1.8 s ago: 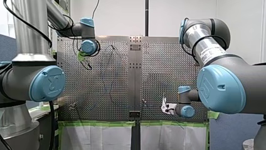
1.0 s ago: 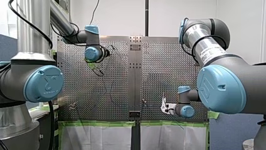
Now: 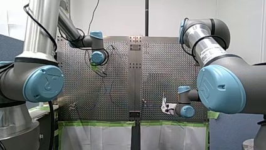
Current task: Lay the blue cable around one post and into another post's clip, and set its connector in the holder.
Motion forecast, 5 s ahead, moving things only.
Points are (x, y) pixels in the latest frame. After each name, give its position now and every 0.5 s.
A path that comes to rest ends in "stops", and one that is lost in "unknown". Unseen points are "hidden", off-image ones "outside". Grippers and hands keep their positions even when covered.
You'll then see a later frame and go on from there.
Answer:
blue cable with connector: (116, 85) (116, 85) (117, 85) (119, 85) (123, 85) (126, 84) (127, 83) (128, 81) (128, 80) stops
robot's right gripper: (169, 107) (169, 107) (171, 107) (176, 108) (188, 107) (191, 99) (188, 83) (190, 69) (194, 63) (199, 63) (200, 65)

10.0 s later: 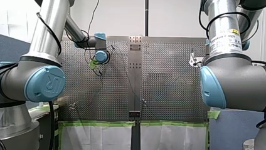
robot's left gripper: (106, 55) (106, 57) (103, 57) (101, 54) (104, 52) (104, 50) (100, 41) (102, 34) (105, 36) (105, 39) (104, 42)

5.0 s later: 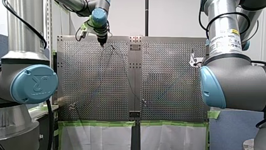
robot's left gripper: (104, 42) (102, 45) (102, 44) (102, 44) (104, 44) (110, 49) (112, 64) (113, 85) (110, 95) (105, 103) (106, 103)

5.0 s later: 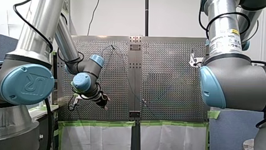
robot's left gripper: (106, 103) (109, 99) (111, 93) (113, 88) (114, 82) stops

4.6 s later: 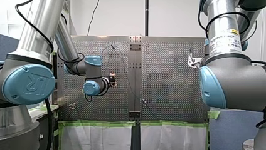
robot's left gripper: (114, 80) (113, 80) (113, 80) (113, 80) (113, 80) (112, 80) (112, 80) (112, 81) (110, 82) (107, 88) (106, 88)
robot's right gripper: (196, 64) (195, 64) (193, 64) (192, 67) (191, 65) (191, 66) (185, 64) (174, 62) (166, 77) (157, 83) (145, 82)

